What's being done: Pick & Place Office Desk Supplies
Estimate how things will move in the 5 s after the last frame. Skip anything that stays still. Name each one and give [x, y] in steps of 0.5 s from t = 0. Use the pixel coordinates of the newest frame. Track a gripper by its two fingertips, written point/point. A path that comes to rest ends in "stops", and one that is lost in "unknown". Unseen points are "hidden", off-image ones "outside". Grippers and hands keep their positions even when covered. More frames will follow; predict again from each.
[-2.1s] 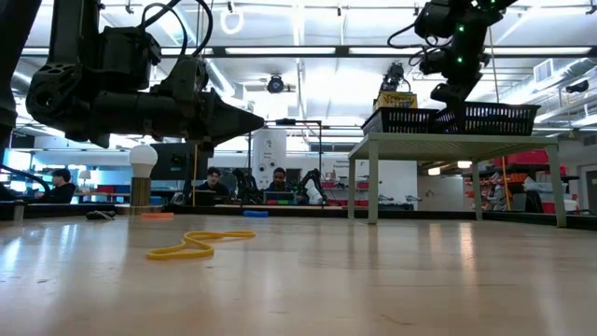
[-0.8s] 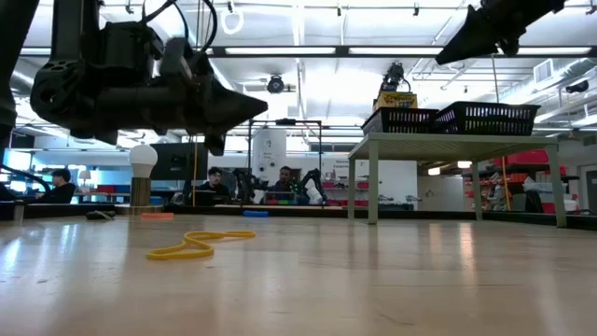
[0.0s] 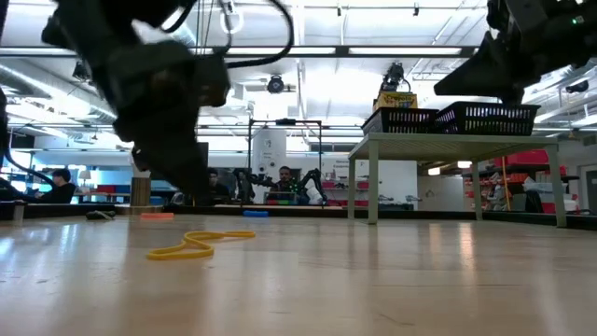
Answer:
yellow rubber band: [199, 244] [199, 244] [200, 231] [259, 193] [294, 183] [322, 179] [319, 181] [331, 146] hidden hidden [448, 97]
robot's left gripper: [205, 199]/[208, 194] [204, 239]/[212, 241] [198, 218]/[199, 219] [269, 171]/[269, 171] [312, 147]/[312, 147] [327, 145]/[327, 145] [324, 148]/[325, 146] [269, 147]/[271, 142] [247, 145]/[250, 140] stops
robot's right gripper: [434, 89]/[434, 89] [443, 85]/[443, 85] [444, 83]/[444, 84] [432, 77]/[432, 78] [381, 117]/[387, 136] [319, 117]/[333, 145] [326, 131]/[327, 133] [339, 87]/[339, 88] outside [419, 3]/[419, 3] [444, 85]/[444, 85]

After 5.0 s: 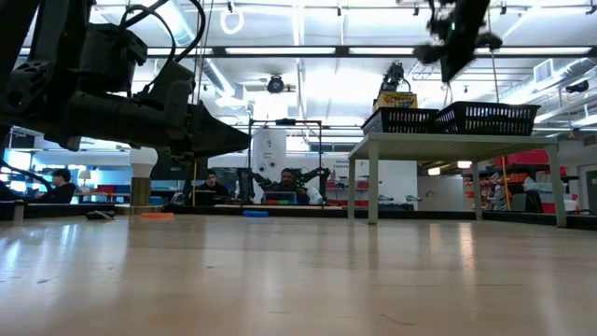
robot's left gripper: [247, 145]/[250, 140] [247, 145]/[250, 141] [245, 147]/[249, 143] [244, 153]/[245, 152] [246, 124]/[247, 124] [271, 133]/[271, 133] [243, 170]/[247, 169] [238, 210]/[247, 210] [245, 210]/[250, 210] [245, 207]/[253, 205] [247, 214]/[255, 212]
robot's right gripper: [443, 80]/[443, 80] [448, 113]/[452, 112] [443, 101]/[462, 96] [447, 74]/[448, 74] [440, 72]/[441, 73] [430, 65]/[430, 65] [433, 66]/[433, 67] [433, 66]/[433, 67] [434, 72]/[433, 72] stops

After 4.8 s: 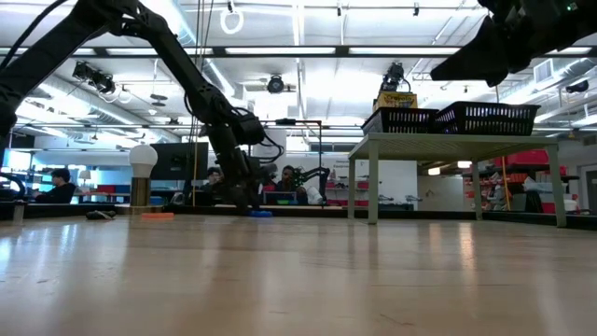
blue coiled hair tie: [260, 214] [267, 194] [274, 173] [289, 151] [307, 131] [321, 128] [350, 109] [401, 63] [450, 39] [493, 97] hidden
robot's left gripper: [247, 211]/[255, 209] [251, 212]/[251, 212] [261, 171]/[262, 171] [277, 144]/[278, 143] [300, 137]/[301, 136] [315, 130]/[315, 129] [317, 128]/[319, 125] [284, 100]/[286, 87] [282, 103]/[284, 92] stops
robot's right gripper: [431, 76]/[431, 76] [431, 74]/[431, 75] [429, 67]/[429, 68] [411, 87]/[412, 88] [361, 107]/[366, 120] [335, 111]/[343, 128] [335, 118]/[336, 120] [384, 61]/[385, 64] [456, 26]/[458, 27] [491, 90]/[493, 89] [480, 107]/[489, 102]

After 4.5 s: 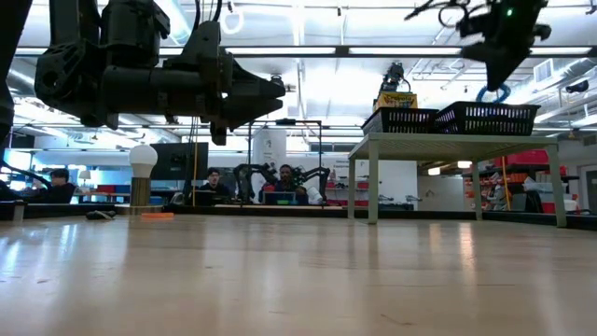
robot's left gripper: [282, 103]/[284, 92] [282, 103]/[284, 92] [283, 117]/[286, 106] [299, 89]/[299, 89] [251, 115]/[250, 114] outside outside outside outside outside outside
robot's right gripper: [491, 90]/[493, 89] [480, 107]/[489, 102] [455, 74]/[460, 75] [431, 51]/[431, 51] [435, 63]/[435, 64] [429, 72]/[429, 73] stops

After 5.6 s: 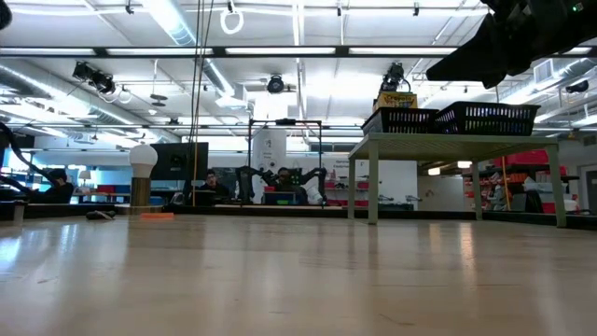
yellow and green crayon box: hidden hidden [17, 244] [17, 244] [135, 245] [231, 246] stops
robot's left gripper: outside outside [4, 178]/[4, 177] outside outside [236, 201]/[236, 201] [145, 223]/[151, 204] [145, 207]/[152, 187] [132, 232]/[133, 216] [149, 224]/[151, 206] [148, 218]/[148, 205]

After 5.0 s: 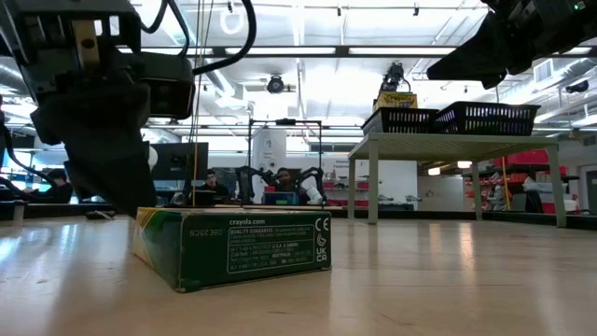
yellow and green crayon box: [231, 246] [246, 242] [260, 238] [277, 221] [284, 211] [281, 211] [283, 196] [371, 151] [414, 146] [421, 166] [428, 185]
robot's left gripper: [148, 218]/[148, 204] [150, 242]/[150, 231] [167, 223]/[167, 223] [209, 161]/[209, 161] [220, 141]/[220, 141] [223, 137]/[223, 137] [232, 135]/[231, 133] [235, 81]/[231, 66] [274, 97]/[272, 87] [295, 111]/[294, 101] [296, 110]/[295, 100]
robot's right gripper: [428, 73]/[427, 74] [428, 73]/[427, 74] [428, 73]/[427, 74] [430, 84]/[429, 86] [385, 112]/[381, 149] [299, 144]/[305, 198] [285, 132]/[284, 154] [361, 75]/[355, 86] [419, 147]/[415, 148] [430, 159]/[425, 161] [435, 156]/[426, 162]

